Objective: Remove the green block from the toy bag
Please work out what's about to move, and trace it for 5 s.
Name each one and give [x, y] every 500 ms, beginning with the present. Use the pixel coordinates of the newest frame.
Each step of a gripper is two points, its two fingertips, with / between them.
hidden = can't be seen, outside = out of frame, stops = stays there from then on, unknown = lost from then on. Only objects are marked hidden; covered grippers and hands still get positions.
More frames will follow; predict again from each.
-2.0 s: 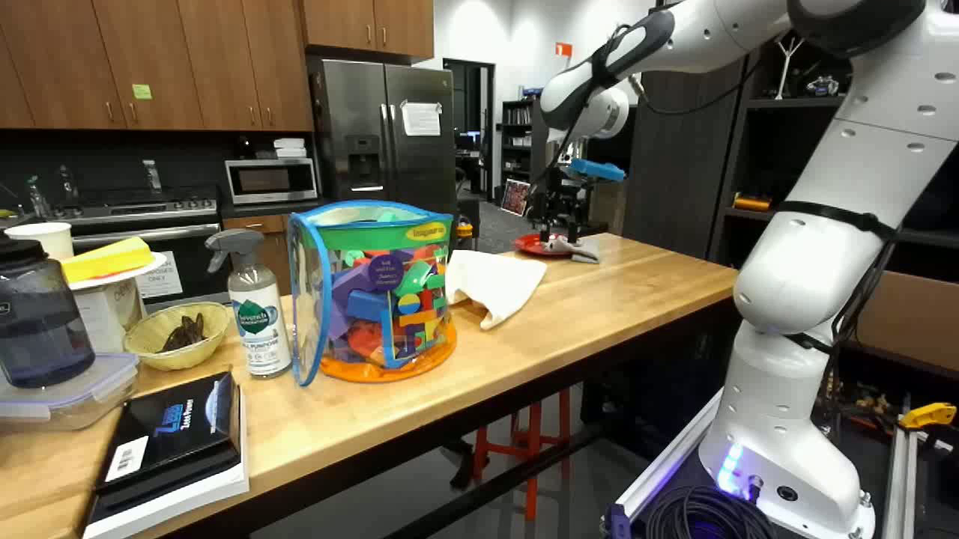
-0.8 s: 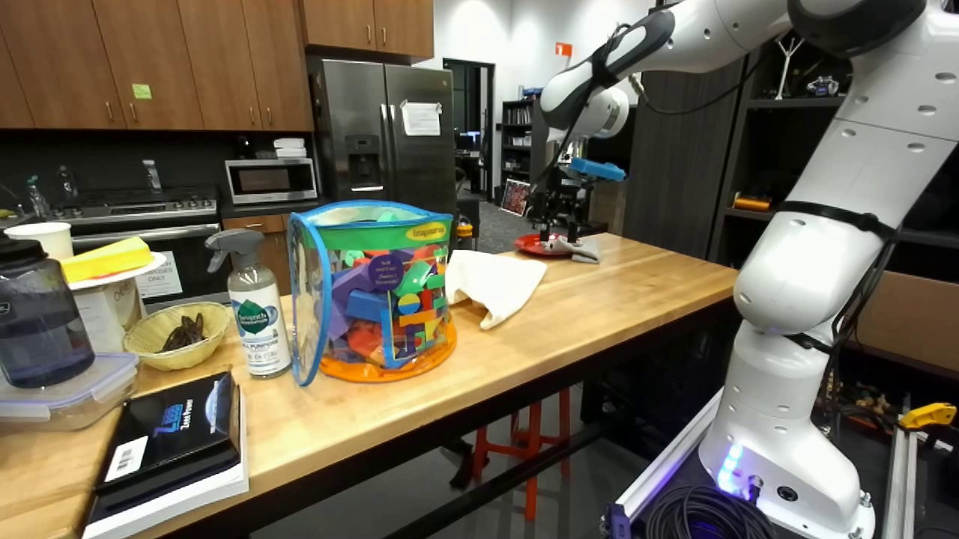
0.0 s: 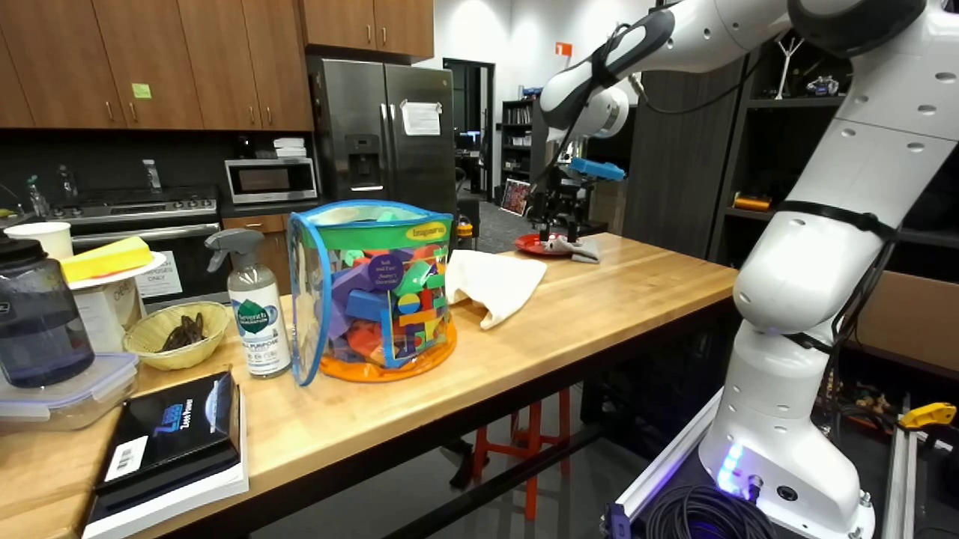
gripper: [571, 244]/[545, 243] [548, 213]/[523, 212] [509, 189]/[485, 188] [465, 178]/[445, 177] [430, 178]/[412, 177] [400, 198]/[385, 198] [403, 209]/[391, 211] [407, 211]/[395, 214] [403, 219]/[391, 223] [398, 224]/[386, 228] [400, 224]/[389, 231]

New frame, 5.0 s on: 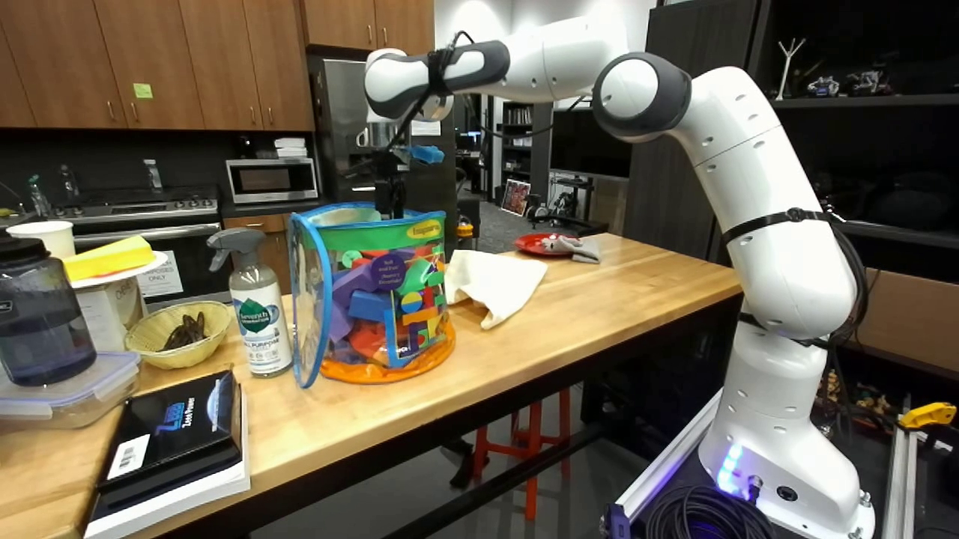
green arch block: hidden hidden hidden hidden hidden hidden hidden [418, 182] [434, 163] [456, 157] [486, 158]
gripper: [400, 224]/[389, 231] [400, 225]/[390, 233] [390, 234]/[377, 240] [386, 239]/[377, 242] [389, 238]/[383, 241] [399, 229]/[395, 230] [404, 211]/[400, 211] [413, 184]/[409, 183] [429, 167]/[424, 166] [451, 160]/[446, 159] [483, 160]/[477, 159]

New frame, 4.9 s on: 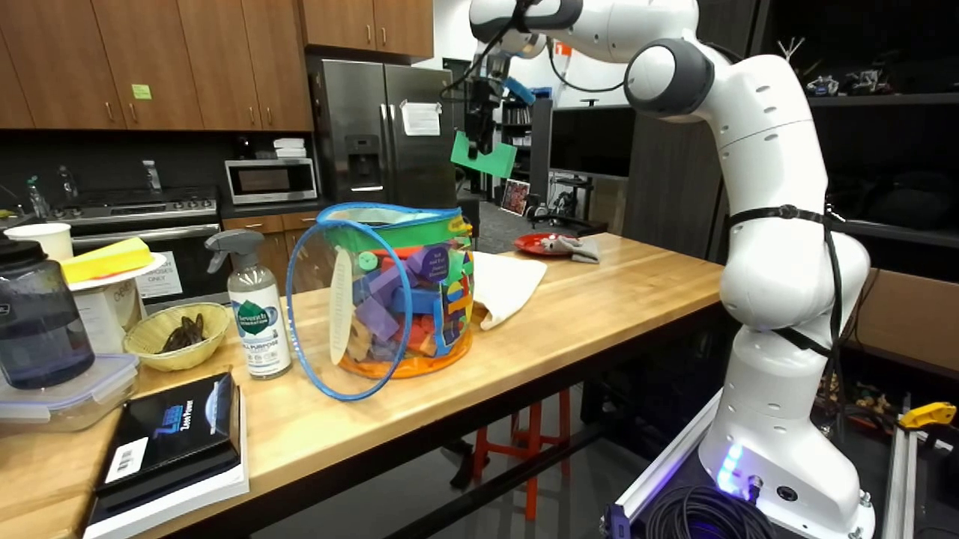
green arch block: [482, 156] [506, 170] [525, 192] [539, 207] [550, 219] [554, 229] [551, 239] [545, 248] [547, 258] [555, 270] [558, 288]
gripper: [478, 159]/[473, 158] [504, 171]/[497, 171] [522, 194]/[516, 195] [539, 213]/[532, 213] [548, 222]/[540, 222] [551, 232]/[544, 233] [549, 242]/[540, 241] [540, 251]/[531, 250] [543, 264]/[534, 263] [553, 275]/[545, 277] [556, 280]/[548, 282]

